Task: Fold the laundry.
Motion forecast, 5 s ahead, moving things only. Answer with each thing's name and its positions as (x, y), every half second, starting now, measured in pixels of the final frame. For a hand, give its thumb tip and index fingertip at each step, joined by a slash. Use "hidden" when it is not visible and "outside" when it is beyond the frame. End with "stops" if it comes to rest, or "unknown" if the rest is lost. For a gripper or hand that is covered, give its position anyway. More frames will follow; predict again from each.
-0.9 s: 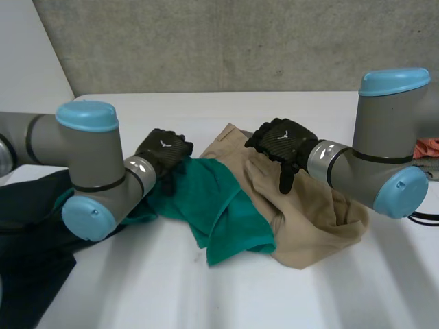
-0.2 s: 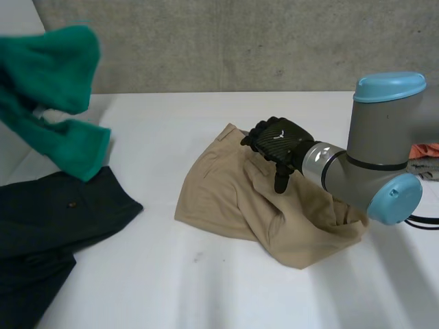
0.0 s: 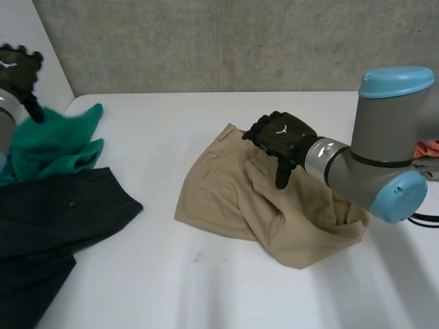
tan shorts: (272, 196) (272, 196) (272, 196) (245, 181) (217, 167) (210, 164) (209, 163) (207, 159) (204, 154) (192, 202) (204, 36)
left black-gloved robot hand: (40, 121)/(40, 58) (175, 212)/(202, 148) (202, 219)/(220, 182) (187, 169)/(202, 120) (172, 118)/(185, 57) (148, 203)/(157, 161) (170, 225)/(177, 190) (171, 203)/(176, 176) (163, 176)/(166, 158) (143, 154)/(155, 135) outside
right black-gloved robot hand: (281, 188)/(243, 138) (338, 169)/(298, 118) (311, 171)/(268, 134) (310, 179)/(278, 132) (308, 187)/(289, 131) (292, 214)/(252, 176) (276, 209)/(246, 186) (272, 193)/(250, 176) (270, 177)/(254, 164) (303, 143)/(288, 126) outside

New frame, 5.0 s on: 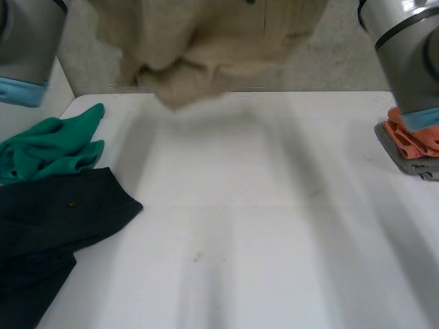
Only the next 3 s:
tan shorts: (204, 36) (216, 167) (216, 167) (217, 166) (221, 167) (226, 170) (231, 173)
left black-gloved robot hand: outside (180, 207)/(198, 171) (146, 227)/(157, 198) (148, 220)/(157, 196) (152, 191)/(161, 171) (141, 158)/(151, 141) (130, 126)/(140, 112)
right black-gloved robot hand: outside (293, 202)/(281, 188) (296, 203)/(285, 190) (298, 202)/(288, 190) (306, 190)/(296, 178) (320, 170)/(309, 159) (333, 151)/(321, 140)

